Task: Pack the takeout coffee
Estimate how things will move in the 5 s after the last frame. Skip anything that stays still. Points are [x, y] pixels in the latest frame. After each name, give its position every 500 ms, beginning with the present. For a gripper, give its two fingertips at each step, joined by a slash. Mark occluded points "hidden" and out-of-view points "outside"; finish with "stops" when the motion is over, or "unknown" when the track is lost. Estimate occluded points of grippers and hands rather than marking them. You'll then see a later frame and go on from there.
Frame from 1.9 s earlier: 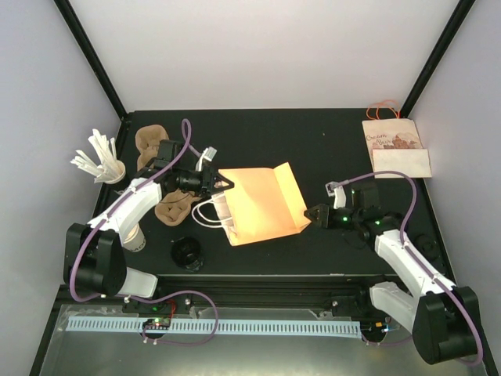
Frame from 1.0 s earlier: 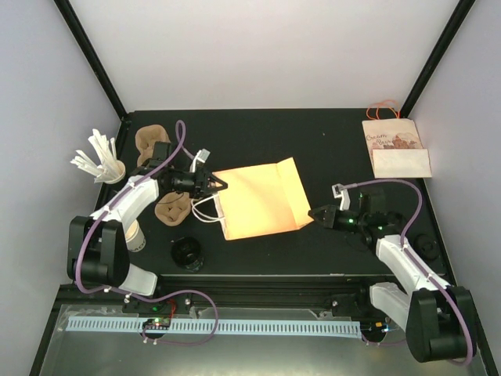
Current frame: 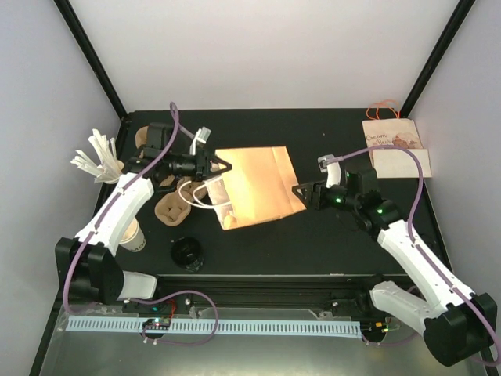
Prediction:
orange paper bag with white handles: [255, 186] [252, 193] [258, 192] [263, 186] [266, 182] [266, 182] [266, 182] [276, 179] [287, 177] stops
left gripper: [232, 165]/[232, 168] [237, 162]/[237, 165] [249, 169]/[249, 172] [260, 153]/[260, 156] [258, 146]/[258, 150] [242, 157]/[242, 165] [248, 158]/[248, 163] [238, 155]/[238, 159] [230, 153]/[230, 157] stops
right gripper: [292, 188]/[292, 191] [283, 187]/[283, 191] [276, 193]/[276, 196] [288, 174]/[288, 180] [293, 157]/[293, 165] [281, 148]/[282, 158] [272, 150]/[274, 161] [275, 152]/[277, 158] [282, 153]/[284, 158] [285, 155]/[286, 159] [289, 156]/[290, 160]

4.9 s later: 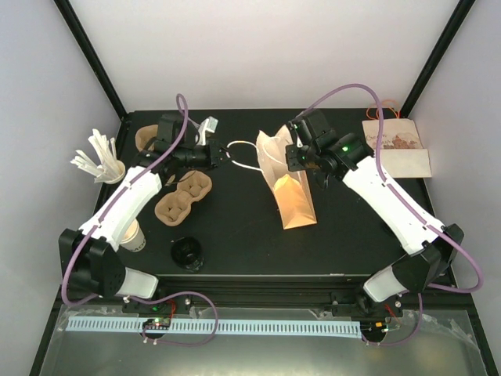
orange paper bag with white handles: [287, 177] [281, 169] [276, 165] [271, 176] [265, 187] [261, 190] [261, 190] [261, 190] [261, 190] [262, 189] [278, 168]
left gripper: [230, 153]/[230, 156] [222, 146]/[222, 149] [219, 140]/[219, 143] [229, 143]/[229, 147] [233, 147]/[233, 153] [220, 157]/[220, 167] [200, 176]/[198, 188] [202, 187]/[198, 201] [203, 189]/[199, 203] [201, 190]/[199, 204] [195, 189]/[196, 202]
right gripper: [287, 156]/[288, 161] [298, 155]/[298, 160] [304, 155]/[304, 159] [296, 154]/[296, 162] [291, 154]/[292, 165] [295, 158]/[297, 169] [288, 161]/[291, 172] [275, 156]/[278, 167] [268, 153]/[271, 164] [265, 157]/[268, 164] [276, 140]/[277, 144]

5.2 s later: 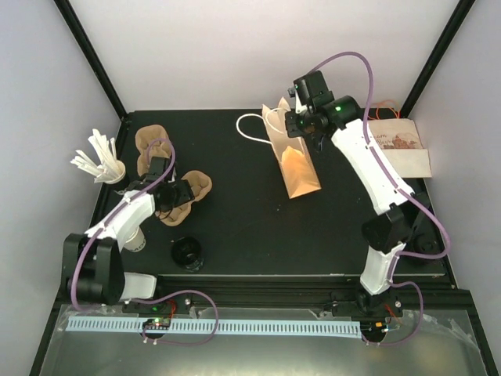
orange paper bag with white handles: [290, 150] [304, 150] [308, 150] stops
brown pulp cup carrier: [183, 198] [183, 197] [180, 199] [189, 193] [222, 185] [241, 189] [241, 190] [240, 190] [239, 191] [236, 198] [233, 204]
brown pulp cup carrier: [183, 199] [183, 198] [180, 200] [189, 194] [222, 186] [241, 189] [241, 190] [240, 191] [239, 192] [236, 199] [233, 205]
left gripper: [190, 187]/[193, 199] [189, 183]/[195, 194] [187, 186]/[191, 192] [193, 184]/[195, 189] [222, 179]/[224, 182] [241, 183]/[241, 186] [242, 184]/[242, 187] [240, 185]/[240, 188] [239, 185]/[239, 188] [237, 192]/[237, 195] [238, 196]/[238, 200]
right gripper: [287, 123]/[287, 128] [296, 121]/[297, 125] [290, 133]/[293, 142] [267, 163]/[271, 174] [260, 198]/[263, 207] [262, 188]/[265, 198] [260, 185]/[261, 194] [258, 185]/[258, 192] [255, 185]/[255, 189] [253, 193]/[253, 196] [252, 202]/[252, 206]

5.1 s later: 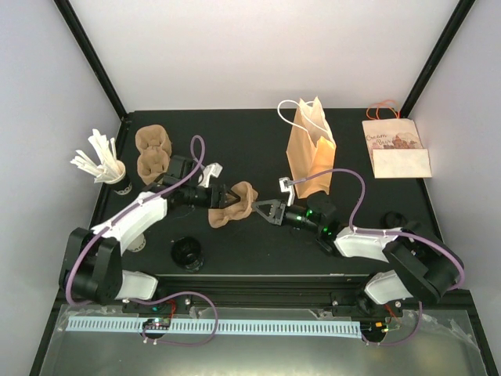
left gripper: [240, 197]/[240, 201] [236, 196]/[236, 201] [236, 194]/[236, 200] [245, 201]/[245, 205] [248, 203]/[248, 207] [246, 202]/[246, 206] [245, 201]/[245, 205] [247, 200]/[247, 204] [254, 208]/[253, 211] [252, 208]/[251, 211] [248, 206]/[247, 209]

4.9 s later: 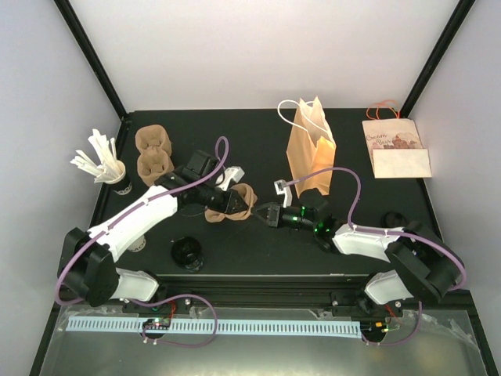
brown pulp cup carrier: [231, 203] [229, 201] [229, 199] [233, 201] [233, 201] [232, 201] [228, 201] [227, 201] [226, 201] [218, 201] [213, 194]
left gripper: [249, 206]/[248, 209] [244, 203]/[243, 206] [241, 200]/[240, 203] [245, 202]/[244, 205] [246, 204]/[245, 207] [245, 203]/[244, 206] [245, 204]/[245, 207] [243, 205]/[243, 208] [241, 206]/[240, 209] [232, 202]/[231, 205] [229, 193]/[228, 196]
right gripper: [252, 209]/[252, 212] [259, 208]/[259, 214] [262, 207]/[262, 214] [248, 202]/[248, 208] [245, 196]/[245, 200] [246, 196]/[246, 199] [246, 198]/[246, 201] [249, 200]/[249, 203] [252, 202]/[252, 206] [257, 206]/[257, 210] [258, 210]/[258, 217]

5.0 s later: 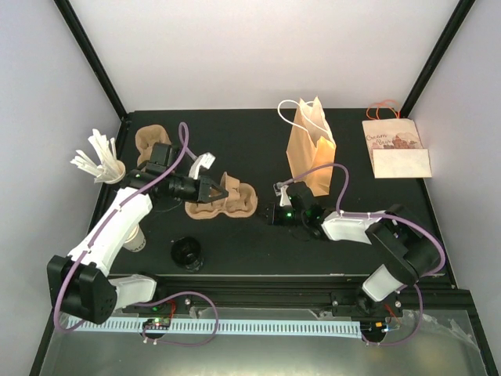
brown pulp cup carrier: [213, 194] [220, 196] [222, 196] [222, 191] [222, 178] [190, 154] [201, 166] [238, 198] [245, 214] stops
brown pulp cup carrier: [222, 202] [230, 202] [233, 207] [233, 207] [233, 207] [192, 205] [183, 206] stops
left gripper: [229, 193]/[228, 196] [232, 195]/[231, 198] [232, 195]/[231, 198] [231, 192]/[230, 195] [227, 180]/[227, 184] [202, 165]/[202, 168] [214, 173]/[214, 176] [253, 199]/[249, 204] [260, 211]/[254, 216] [257, 213]/[249, 220] [257, 214]/[247, 221]
right gripper: [258, 210]/[258, 217] [260, 204]/[260, 214] [258, 201]/[258, 206] [255, 203]/[255, 206] [255, 207]/[255, 210] [211, 206]/[211, 209] [241, 193]/[242, 203] [293, 195]/[294, 206] [298, 197]/[298, 208] stops

